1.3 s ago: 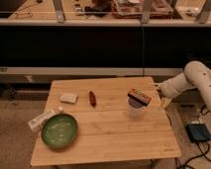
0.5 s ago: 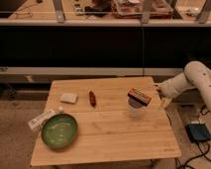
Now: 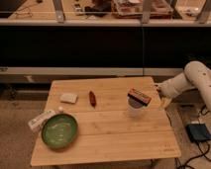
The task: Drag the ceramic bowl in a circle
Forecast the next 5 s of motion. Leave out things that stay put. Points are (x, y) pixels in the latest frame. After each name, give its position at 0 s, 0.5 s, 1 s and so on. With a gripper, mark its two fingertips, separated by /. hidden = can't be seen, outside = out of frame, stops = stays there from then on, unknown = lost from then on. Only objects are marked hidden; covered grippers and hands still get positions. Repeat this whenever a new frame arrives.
robot's right gripper: (156, 108)/(146, 88) (156, 108)/(146, 88) (151, 94)/(138, 73) (132, 98)/(112, 85) (119, 113)/(97, 108) (117, 115)/(95, 111) (103, 120)/(79, 130) (88, 124)/(63, 139) (78, 113)/(54, 113) (83, 108)/(61, 108) (83, 109)/(61, 109)

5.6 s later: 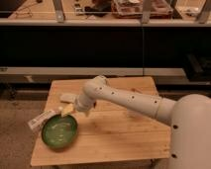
green ceramic bowl: (60, 131) (60, 131) (60, 129) (62, 127) (64, 126) (66, 129) (68, 135) (75, 141) (94, 132) (88, 128) (83, 125)
robot's right gripper: (83, 115)/(62, 116) (81, 120)/(64, 121) (78, 120)/(70, 120) (82, 120)/(69, 121) (80, 119)/(77, 120) (82, 124)/(80, 124) (85, 128)/(83, 128) (93, 135)/(92, 135) (109, 131)/(108, 131) (118, 119)/(116, 119) (103, 114)/(102, 114)

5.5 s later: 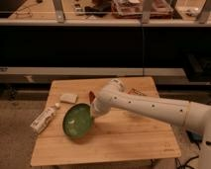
green ceramic bowl: (78, 121) (79, 131) (79, 142) (90, 137) (96, 130) (91, 120) (80, 122) (68, 127) (80, 131) (93, 136) (101, 138)
robot's right gripper: (92, 116)/(91, 116) (89, 124)/(88, 124) (97, 136)/(96, 136) (110, 136)/(109, 135) (113, 128)/(112, 128) (105, 118)/(104, 117) (91, 116)/(90, 116) (85, 121)/(83, 121) (91, 135)/(90, 136) (108, 140)/(106, 140) (119, 137)/(118, 137)

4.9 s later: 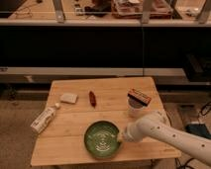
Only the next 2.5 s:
green ceramic bowl: (103, 139) (96, 133) (89, 126) (83, 119) (74, 124) (75, 136)
robot's right gripper: (119, 139)/(118, 139) (117, 129)/(116, 129) (110, 120)/(109, 119) (97, 116)/(96, 116) (89, 119)/(88, 119) (91, 130)/(90, 131)

